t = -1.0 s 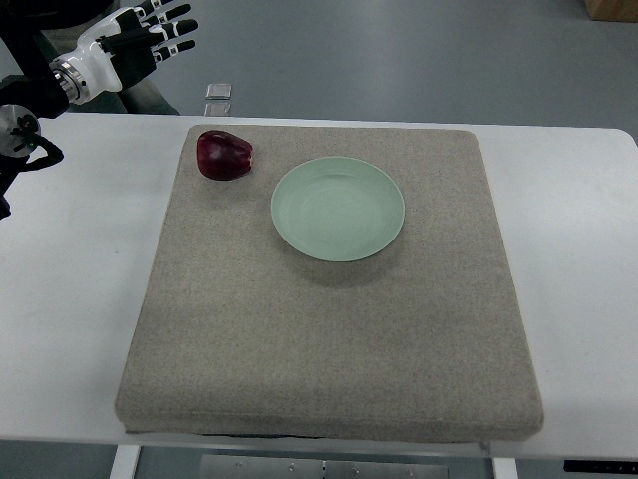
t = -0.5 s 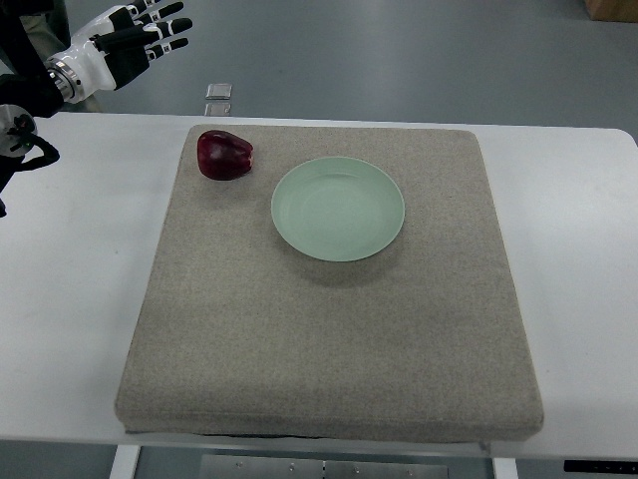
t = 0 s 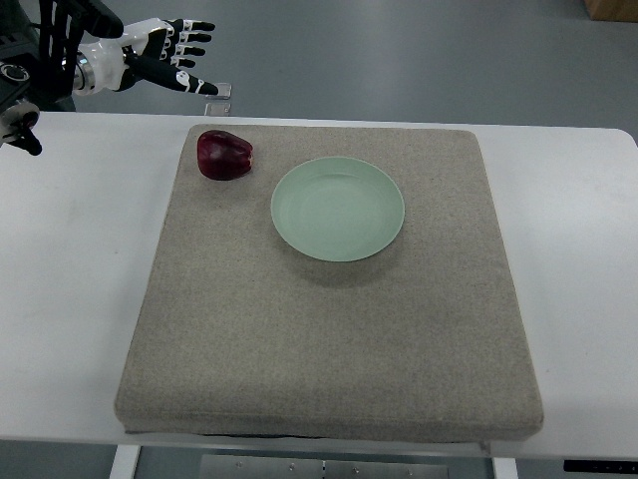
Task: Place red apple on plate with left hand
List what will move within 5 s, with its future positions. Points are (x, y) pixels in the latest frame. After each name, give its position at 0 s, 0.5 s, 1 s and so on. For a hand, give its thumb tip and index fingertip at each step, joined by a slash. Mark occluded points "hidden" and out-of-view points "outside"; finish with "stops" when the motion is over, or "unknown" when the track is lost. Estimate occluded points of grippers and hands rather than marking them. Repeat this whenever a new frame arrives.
dark red apple: (224, 156) (224, 156) (224, 156) (224, 156) (231, 142) (270, 114) (329, 179) (347, 193) stops
black and white robot hand: (216, 91)/(213, 26) (224, 157)/(238, 85) (227, 184)/(249, 118) (227, 188)/(250, 131) (235, 167)/(254, 128) (273, 141)/(296, 100) (328, 207)/(356, 167) (338, 219)/(376, 160) (330, 122)/(344, 51) (287, 75)/(285, 19) (239, 60)/(230, 22)

